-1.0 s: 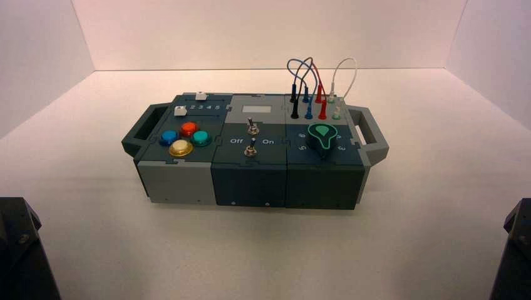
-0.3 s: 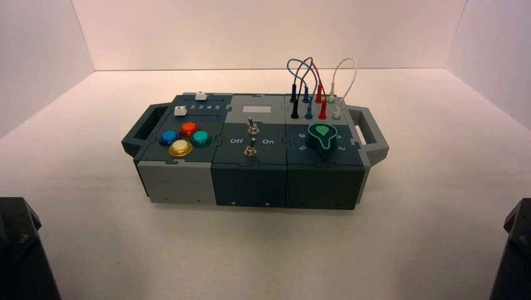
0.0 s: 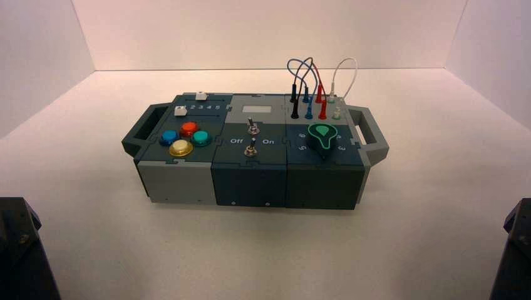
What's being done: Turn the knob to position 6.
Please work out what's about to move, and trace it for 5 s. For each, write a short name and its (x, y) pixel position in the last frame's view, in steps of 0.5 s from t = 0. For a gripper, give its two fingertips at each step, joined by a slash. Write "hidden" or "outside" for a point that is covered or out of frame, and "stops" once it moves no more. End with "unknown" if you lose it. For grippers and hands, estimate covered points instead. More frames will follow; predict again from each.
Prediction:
right gripper: outside outside (402, 48)/(398, 43) (346, 117)/(343, 114) (334, 147)/(331, 143) (340, 163)/(337, 160) (340, 171)/(336, 167) (333, 165)/(329, 161) (325, 156)/(321, 153) (317, 154)/(314, 151) (310, 148)/(306, 144)

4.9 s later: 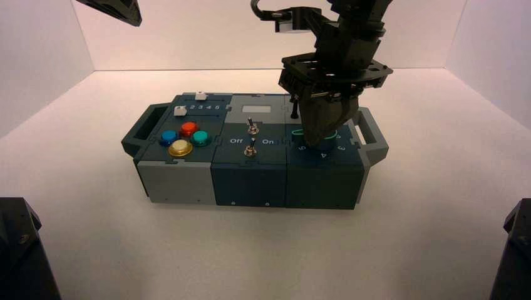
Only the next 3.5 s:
right gripper: (311, 148)/(308, 145) (304, 145)/(301, 142) (300, 139)/(296, 136) (295, 136)/(292, 133) (296, 135)/(293, 132) (297, 134)/(294, 131) (303, 129)/(300, 125) (308, 124)/(304, 121)

